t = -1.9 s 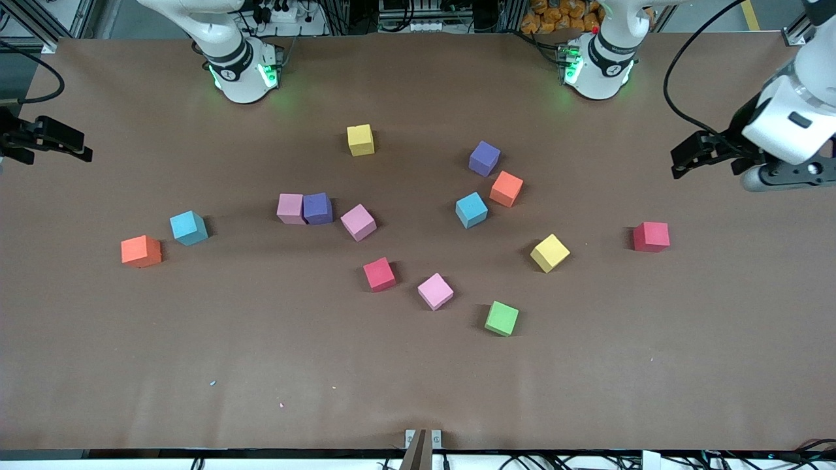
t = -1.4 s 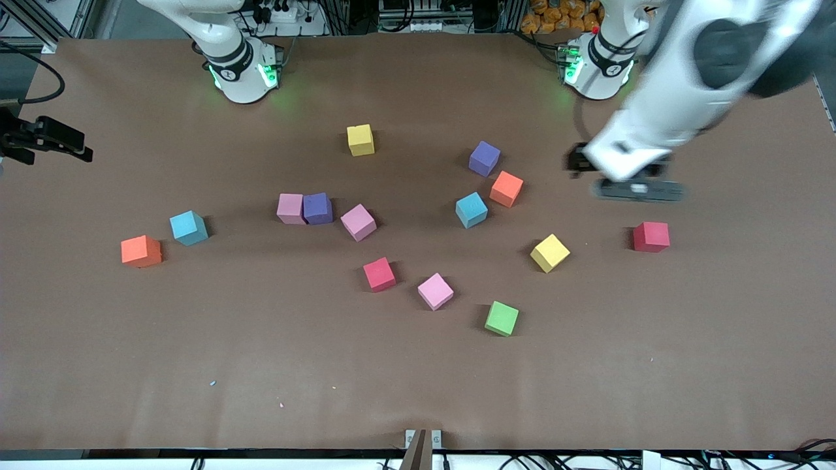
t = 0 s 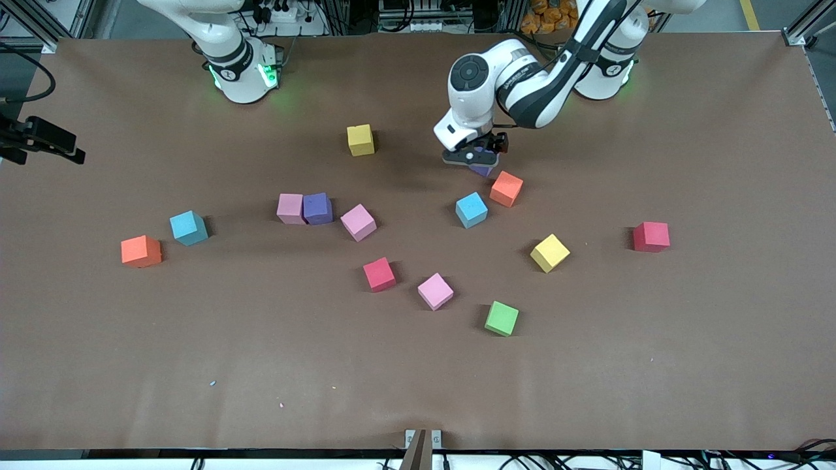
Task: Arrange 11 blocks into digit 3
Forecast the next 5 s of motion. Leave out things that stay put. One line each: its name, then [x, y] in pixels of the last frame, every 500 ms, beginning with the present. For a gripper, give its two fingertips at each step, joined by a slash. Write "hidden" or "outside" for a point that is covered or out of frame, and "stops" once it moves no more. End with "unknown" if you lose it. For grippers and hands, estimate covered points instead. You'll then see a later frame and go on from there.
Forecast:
purple block: [485, 158] [485, 158] [485, 158] [485, 158] [485, 159] [485, 160] [471, 164] [455, 167] [435, 166] [424, 164] [423, 162]
robot's left gripper: [461, 153]/[494, 155] [462, 143]/[491, 157] [464, 142]/[491, 157] [465, 143]/[491, 160] [468, 146]/[494, 163] [471, 147]/[496, 164] [475, 151]/[490, 162] [448, 158]/[466, 163] [418, 162]/[436, 162] stops
robot's right gripper: [31, 160]/[84, 159] [41, 154]/[93, 154] [79, 160]/[126, 157] [140, 178]/[182, 172] [205, 146]/[247, 139] [253, 115]/[293, 113] [298, 115]/[334, 114] [329, 120]/[362, 120] [340, 123]/[372, 122] [341, 129]/[372, 125] [343, 133]/[373, 128]

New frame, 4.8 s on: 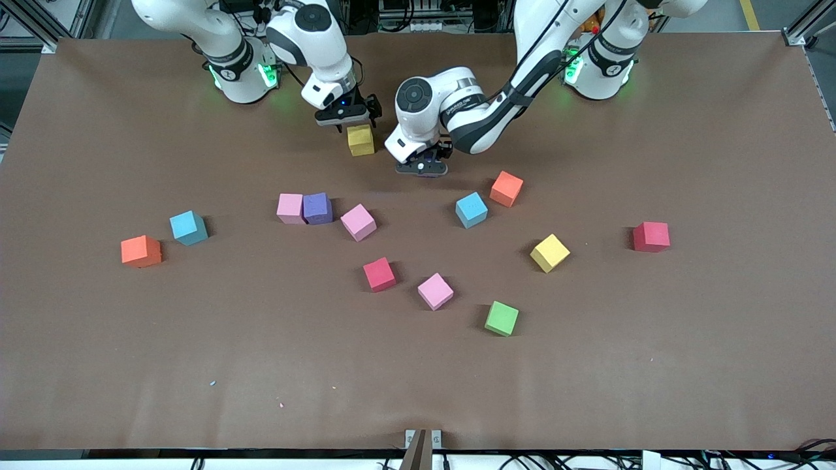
yellow block: [361, 140] [361, 140] [361, 140] [360, 140] [360, 141] [362, 142] [364, 142] [367, 143] [372, 152] [378, 165] [384, 173]
robot's left gripper: [418, 159]/[436, 159] [414, 159]/[432, 159] [413, 160]/[432, 161] [410, 162]/[441, 162] [417, 166]/[451, 159] [467, 203]/[500, 187] [466, 207]/[497, 190] [462, 212]/[492, 195] [459, 215]/[488, 198] [460, 216]/[487, 200] [466, 214]/[480, 203]
robot's right gripper: [342, 131]/[373, 127] [342, 135]/[372, 131] [343, 138]/[373, 134] [344, 142]/[373, 139] [350, 144]/[368, 141] [355, 145]/[373, 141] [353, 145]/[371, 140] [357, 146]/[371, 135] [367, 153]/[376, 139] [374, 176]/[378, 160] [384, 183]/[384, 167]

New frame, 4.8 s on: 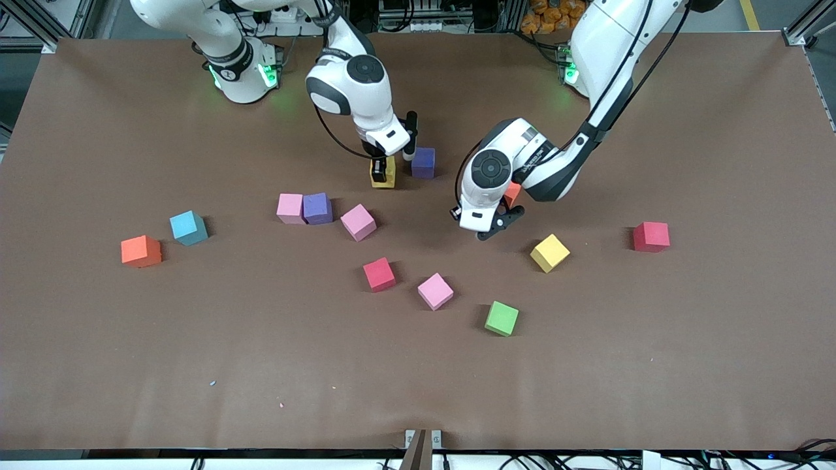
yellow block: [383, 172] [388, 172] [392, 169] [396, 168] [399, 164] [400, 162] stops
light blue block: hidden hidden [472, 208] [473, 203] [467, 196] [463, 191] [462, 186] [460, 180] [454, 176] [453, 173] [451, 168]
robot's left gripper: [465, 214]/[481, 203] [467, 214]/[480, 201] [473, 218]/[481, 201] [473, 213]/[478, 194] [466, 204]/[468, 185] [462, 199]/[464, 181] [458, 192]/[458, 174] [458, 188]/[458, 170] [454, 184]/[454, 166] [451, 180]/[450, 163] [449, 177]/[449, 159]
robot's right gripper: [382, 181]/[383, 165] [386, 182]/[386, 166] [394, 177]/[393, 160] [395, 177]/[395, 161] [399, 173]/[399, 156] stops

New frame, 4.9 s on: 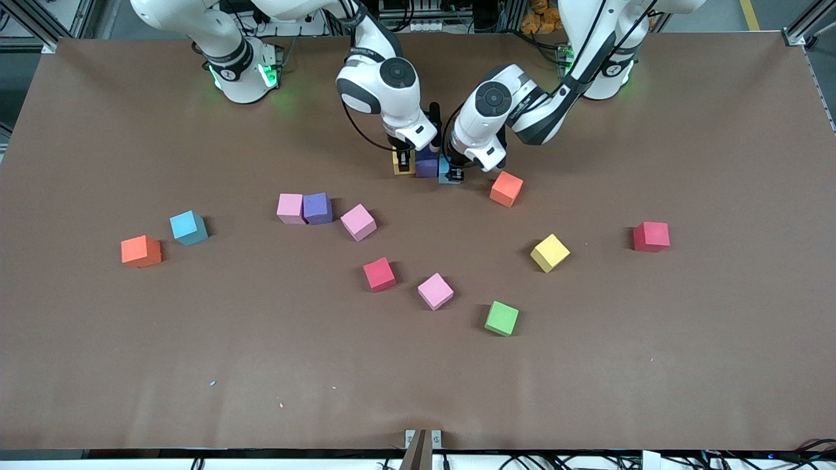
robot's left gripper: [449, 177]/[449, 160] [451, 175]/[451, 158] [451, 173]/[451, 156] [450, 171]/[450, 154] [450, 171]/[449, 153] [450, 170]/[449, 153] [448, 171]/[447, 154] [447, 172]/[445, 154] [444, 171]/[443, 154] [442, 177]/[442, 147] [439, 167]/[442, 136]
robot's right gripper: [404, 169]/[403, 152] [405, 174]/[404, 146] [406, 174]/[405, 147] [404, 173]/[403, 145] [394, 175]/[395, 147] [378, 183]/[381, 154] [346, 205]/[350, 174] [330, 228]/[337, 195] [323, 244]/[329, 212] [337, 234]/[349, 203] [334, 224]/[364, 206]

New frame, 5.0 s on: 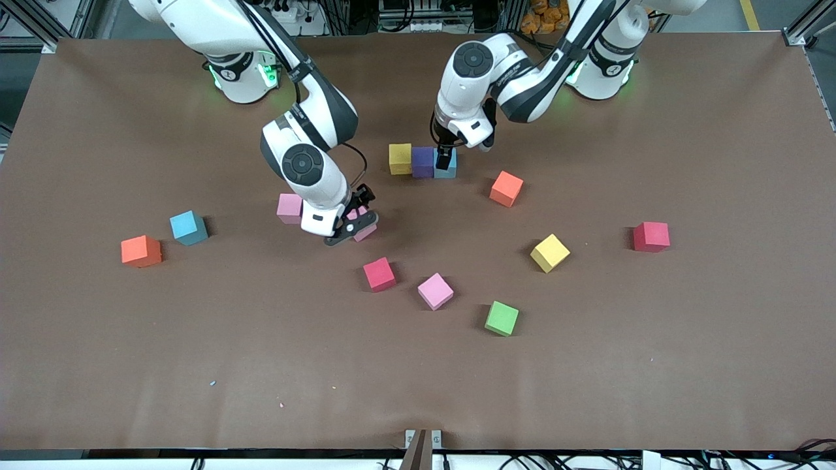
pink block: [361, 223] [361, 223] [363, 222] [363, 222] [363, 222] [362, 223] [359, 224] [361, 217] [379, 202] [393, 191] [397, 185]
robot's left gripper: [439, 167]/[442, 136] [451, 190]/[459, 159] [463, 214]/[477, 185] [478, 236]/[496, 207] [477, 274]/[496, 244] [462, 291]/[482, 260] [445, 301]/[466, 272] [444, 304]/[467, 276] [439, 302]/[462, 275] [432, 302]/[455, 277] [430, 306]/[454, 281]
robot's right gripper: [334, 224]/[364, 206] [340, 223]/[372, 212] [345, 219]/[376, 207] [342, 224]/[373, 210] [342, 226]/[372, 211] [347, 226]/[370, 215] [346, 228]/[364, 221] [344, 219]/[363, 217] [368, 197]/[387, 199] [382, 186]/[400, 189] [388, 179]/[406, 181]

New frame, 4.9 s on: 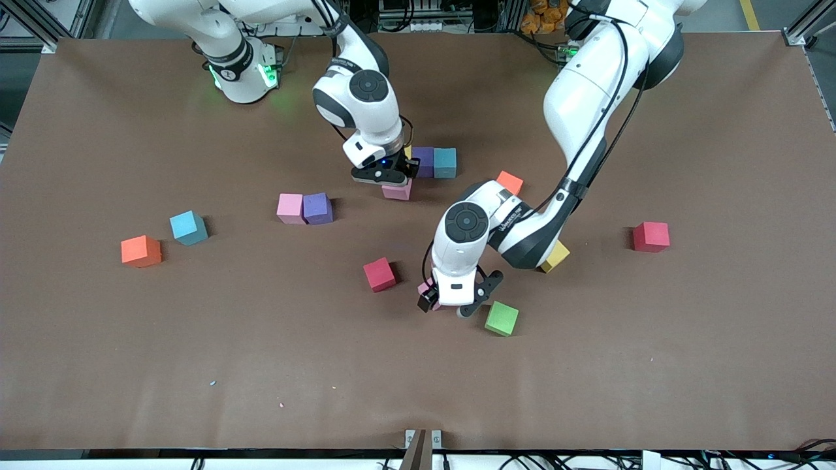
pink block: [435, 291] [435, 291] [435, 291] [435, 291] [435, 291] [435, 291] [435, 293] [442, 298] [454, 290] [475, 261] [491, 231]
robot's left gripper: [430, 306]/[454, 281] [427, 308]/[451, 283] [427, 307]/[451, 283] [426, 306]/[450, 282] [427, 306]/[451, 283] [427, 307]/[450, 284] [429, 305]/[448, 287] [434, 308]/[449, 293] [450, 307]/[466, 290] [476, 274]/[493, 255] [491, 241]/[509, 222]
robot's right gripper: [387, 180]/[405, 182] [388, 179]/[406, 181] [388, 181]/[406, 183] [388, 181]/[406, 183] [385, 180]/[410, 182] [381, 181]/[413, 184] [376, 192]/[408, 195] [366, 218]/[401, 217] [363, 251]/[397, 248] [359, 279]/[394, 275] [355, 284]/[390, 280]

